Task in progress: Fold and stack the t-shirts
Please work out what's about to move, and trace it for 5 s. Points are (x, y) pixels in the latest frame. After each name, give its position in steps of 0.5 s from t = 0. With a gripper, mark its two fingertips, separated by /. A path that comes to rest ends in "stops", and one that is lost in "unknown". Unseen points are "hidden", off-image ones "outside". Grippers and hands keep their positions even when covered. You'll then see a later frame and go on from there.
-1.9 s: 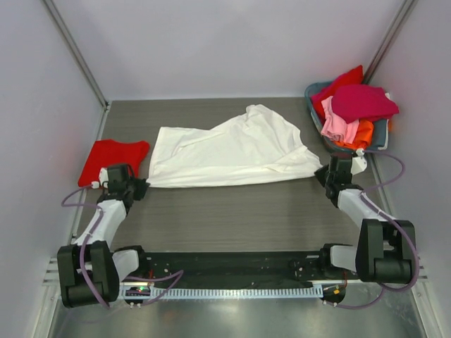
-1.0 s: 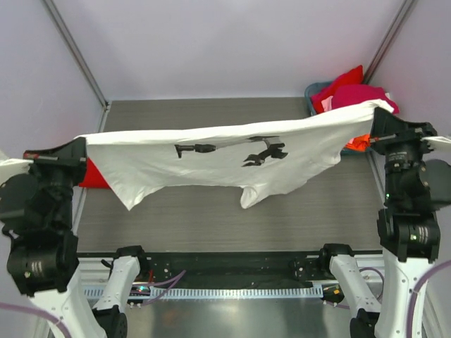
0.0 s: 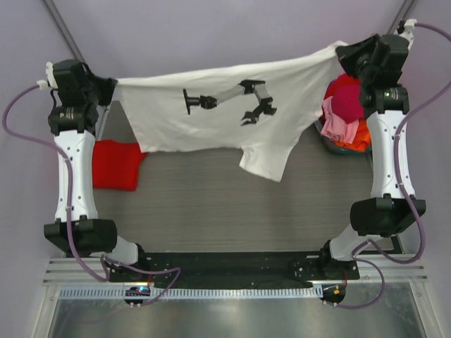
white t-shirt: (236, 109) (236, 92) (234, 144) (233, 159) (237, 172) stops
robot's left gripper: (114, 81)/(114, 81) (131, 95)/(131, 95) (145, 153)/(145, 153) (144, 186)/(144, 186) (147, 217)/(147, 216) (146, 223)/(151, 207) (141, 190)/(149, 179) (147, 185)/(156, 176) (152, 183)/(159, 176) (154, 183)/(159, 178) (155, 188)/(161, 183)
robot's right gripper: (340, 51)/(340, 51) (322, 79)/(322, 79) (313, 144)/(313, 144) (319, 180)/(319, 180) (319, 202)/(323, 209) (325, 188)/(334, 201) (291, 171)/(301, 176) (263, 172)/(271, 172) (261, 175)/(267, 175) (264, 173)/(264, 173) (264, 172)/(264, 172)

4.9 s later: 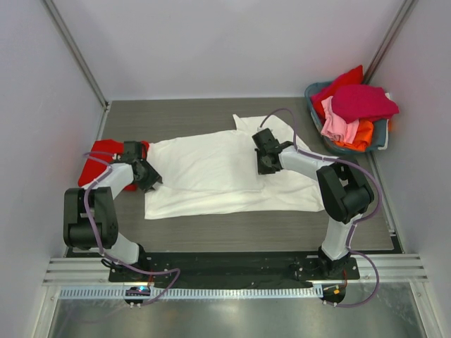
robot's left gripper: (155, 188)/(161, 182) (155, 186)/(155, 186) (153, 185)/(153, 185) (148, 181)/(148, 181) (148, 187)/(148, 187) (147, 192)/(155, 183) (148, 169)/(161, 158) (176, 168)/(189, 160) (177, 168)/(191, 160) (182, 169)/(195, 162) (216, 160)/(230, 155)
robot's right gripper: (264, 172)/(264, 172) (263, 170)/(263, 170) (265, 165)/(265, 165) (264, 161)/(264, 161) (259, 159)/(264, 159) (276, 155)/(287, 156) (292, 158)/(302, 160) (295, 162)/(305, 164) (301, 164)/(301, 164) (303, 162)/(303, 162) (299, 152)/(300, 152)

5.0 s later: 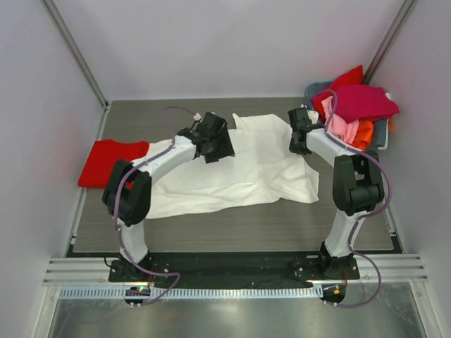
robot's left gripper: (220, 160)/(234, 155) (248, 162)/(261, 158) (245, 151)/(256, 146) (251, 155)/(263, 153) (251, 155)/(264, 154) (238, 145)/(250, 142) (233, 138)/(245, 134) (229, 140)/(244, 139) (248, 147)/(259, 147) (257, 155)/(265, 155) (256, 163)/(263, 163)
robot's right gripper: (299, 152)/(300, 153) (297, 155)/(309, 158) (298, 152)/(311, 158) (300, 143)/(312, 148) (296, 150)/(306, 154) (296, 155)/(305, 158) (296, 156)/(305, 160) (298, 157)/(304, 159) stops

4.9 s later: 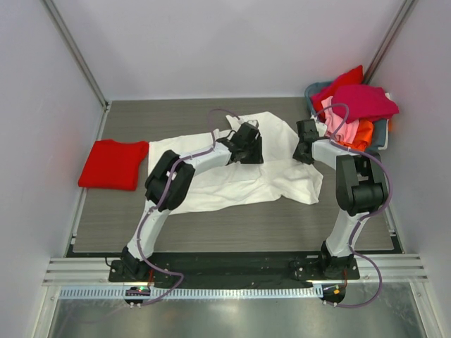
robot's left gripper: (256, 162)/(264, 162) (262, 160)/(265, 160) (263, 163)/(264, 163) (262, 165)/(262, 165) (262, 162)/(262, 162) (262, 161)/(262, 161) (254, 164)/(254, 164) (252, 162)/(252, 162) (251, 162)/(251, 162) (250, 162)/(251, 161) (238, 168)/(248, 167)
robot's right gripper: (299, 159)/(304, 161) (300, 159)/(303, 161) (300, 159)/(303, 161) (304, 155)/(304, 155) (304, 154)/(304, 154) (303, 148)/(303, 148) (293, 147)/(293, 147) (290, 143)/(290, 143) (286, 142)/(287, 143) (286, 142)/(298, 145) (313, 170)/(313, 170)

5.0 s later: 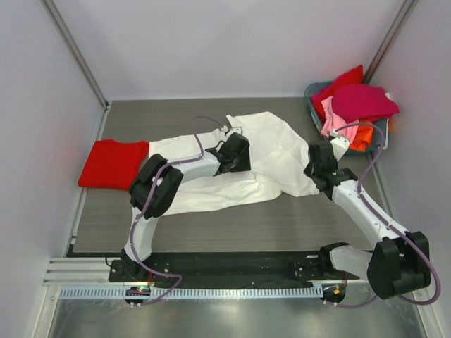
robot's left gripper: (239, 167)/(249, 166) (231, 170)/(244, 168) (232, 192)/(244, 191) (234, 192)/(246, 190) (206, 172)/(224, 169) (148, 199)/(160, 188) (153, 191)/(163, 182) (157, 187)/(163, 182) (154, 187)/(154, 187) (150, 195)/(151, 195) (143, 195)/(156, 184)
robot's right gripper: (313, 169)/(313, 169) (308, 185)/(308, 185) (315, 185)/(315, 185) (328, 185)/(328, 185) (320, 174)/(322, 175) (312, 182)/(312, 183) (315, 181)/(316, 181) (317, 183)/(318, 183) (320, 184)/(321, 185) (323, 185)/(324, 185) (322, 177)/(325, 181)

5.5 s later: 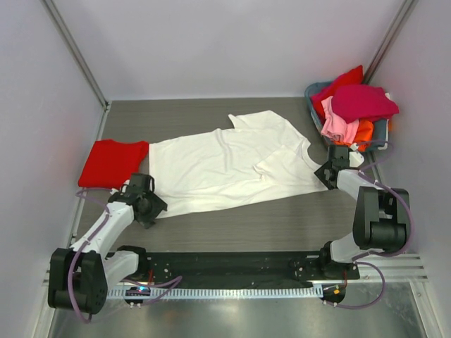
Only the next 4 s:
white t-shirt: (234, 165) (235, 165) (237, 172) (235, 178) stops
robot's left gripper: (155, 222)/(164, 210) (160, 207)/(160, 207) (154, 209)/(154, 209) (148, 222)/(152, 213) (140, 195)/(155, 175) (149, 170)/(164, 152) (148, 160)/(164, 143) (149, 148)/(165, 132) (145, 148)/(162, 135)
robot's right gripper: (320, 176)/(326, 182) (323, 178)/(323, 179) (329, 193)/(329, 193) (330, 189)/(335, 195) (309, 141)/(320, 150) (287, 113)/(297, 122) (270, 115)/(278, 122) (271, 120)/(278, 123) (276, 125)/(276, 125)

